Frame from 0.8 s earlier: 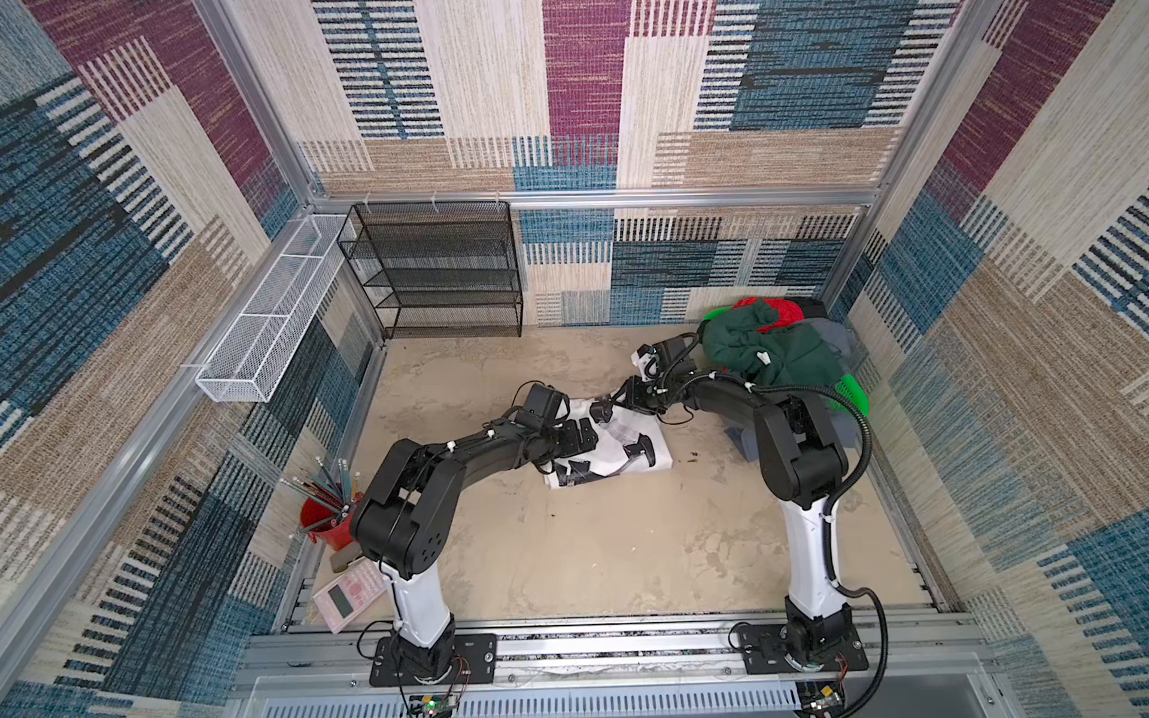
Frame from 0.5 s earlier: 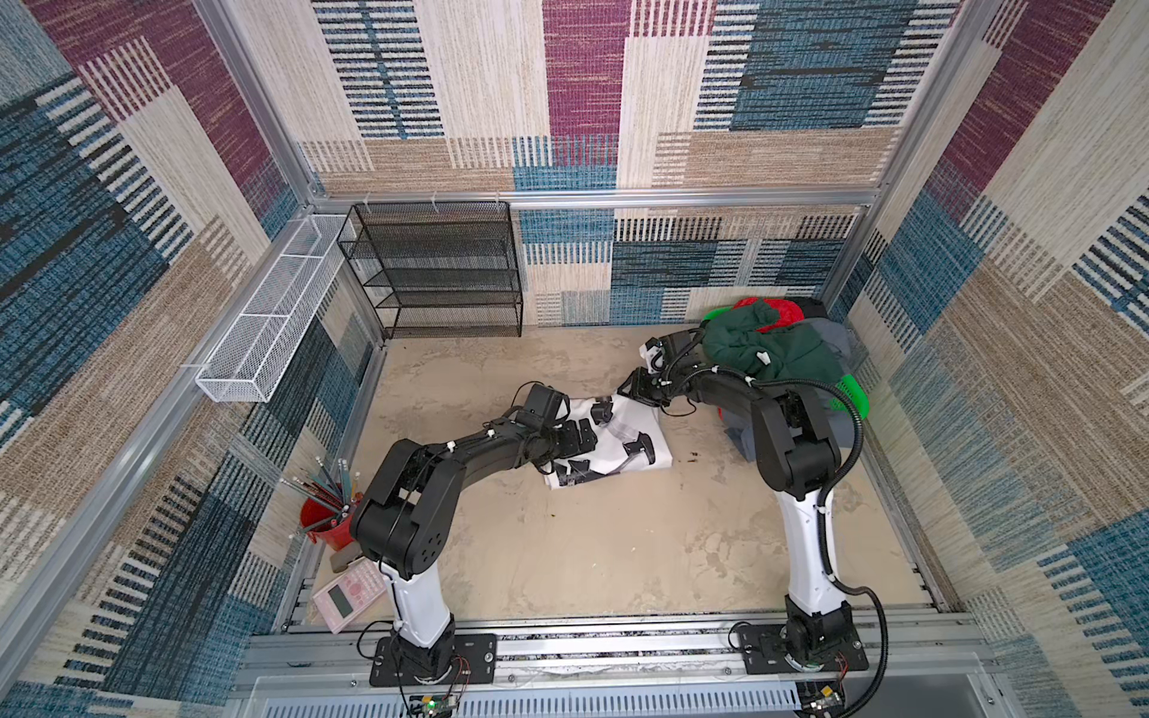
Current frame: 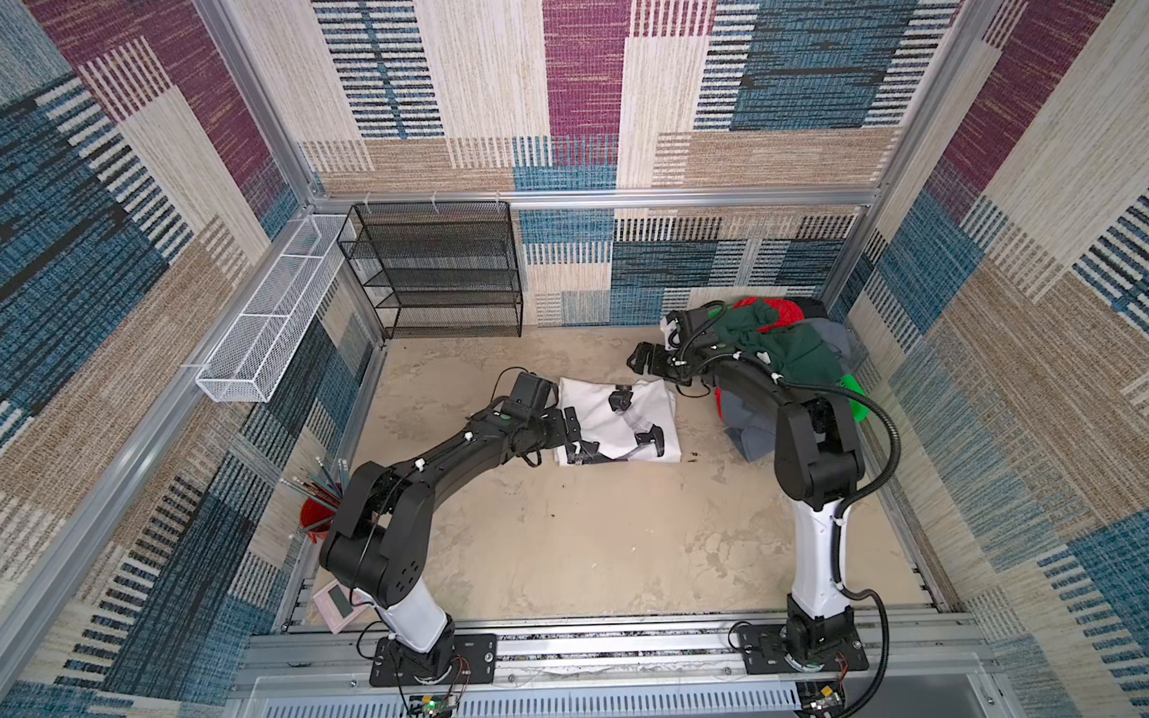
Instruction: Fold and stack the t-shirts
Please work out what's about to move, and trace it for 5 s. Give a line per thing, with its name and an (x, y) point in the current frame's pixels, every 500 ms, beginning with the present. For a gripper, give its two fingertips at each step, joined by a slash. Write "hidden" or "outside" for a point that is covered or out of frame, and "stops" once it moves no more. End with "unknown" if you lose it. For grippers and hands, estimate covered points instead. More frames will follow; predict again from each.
white t-shirt with black print: (618, 422) (618, 422) (618, 422) (599, 420) (564, 416) (510, 410) (463, 402) (433, 399) (422, 398) stops
left gripper: (578, 438)/(574, 413) (566, 447)/(562, 425) (573, 440)/(571, 422) (558, 428)/(558, 414) (522, 413)/(528, 404) (470, 408)/(477, 401) (425, 395)/(432, 389) (398, 391)/(406, 386) (392, 391)/(401, 386) (407, 389)/(419, 381) (434, 379)/(452, 376)
right gripper: (628, 361)/(637, 373) (655, 382)/(666, 400) (664, 402)/(676, 420) (673, 418)/(685, 438) (682, 431)/(693, 454) (685, 435)/(694, 462) stops

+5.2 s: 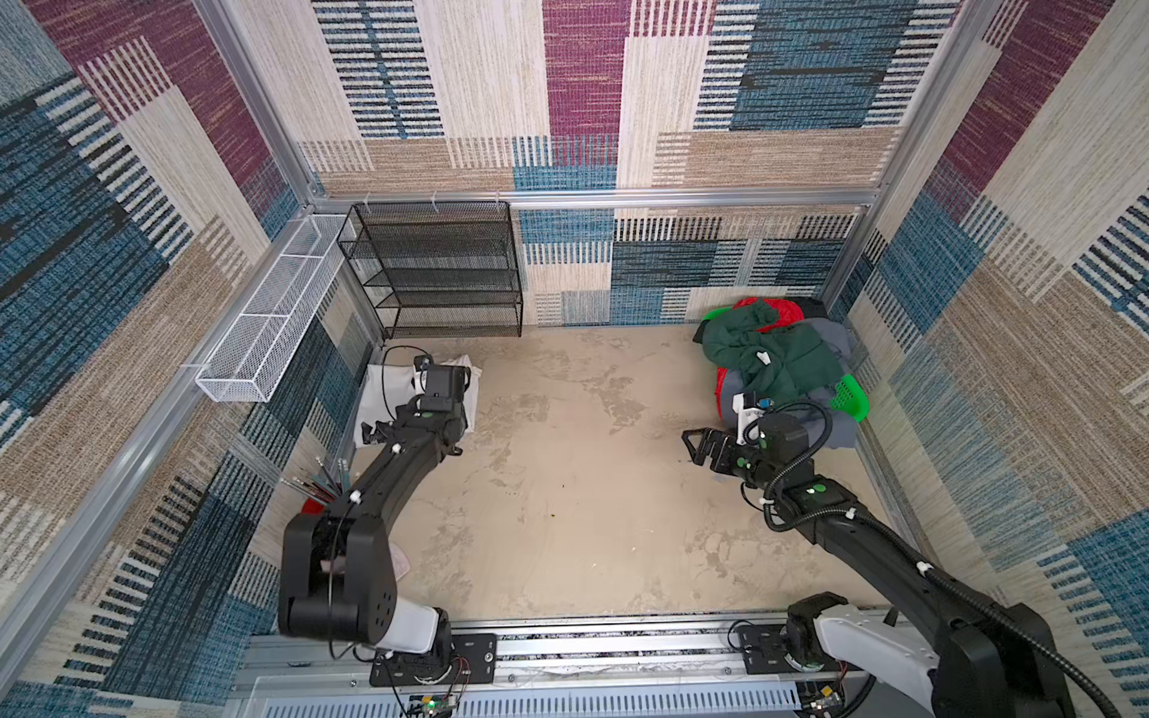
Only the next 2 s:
left gripper: (447, 373)/(467, 373) (404, 462)/(470, 449) (417, 446)/(481, 440) (411, 436)/(474, 429) (413, 438)/(477, 431)
right gripper: (682, 434)/(693, 461) (730, 444)/(746, 454) (743, 449)/(759, 456) (750, 424)/(763, 437) (749, 428)/(763, 441)

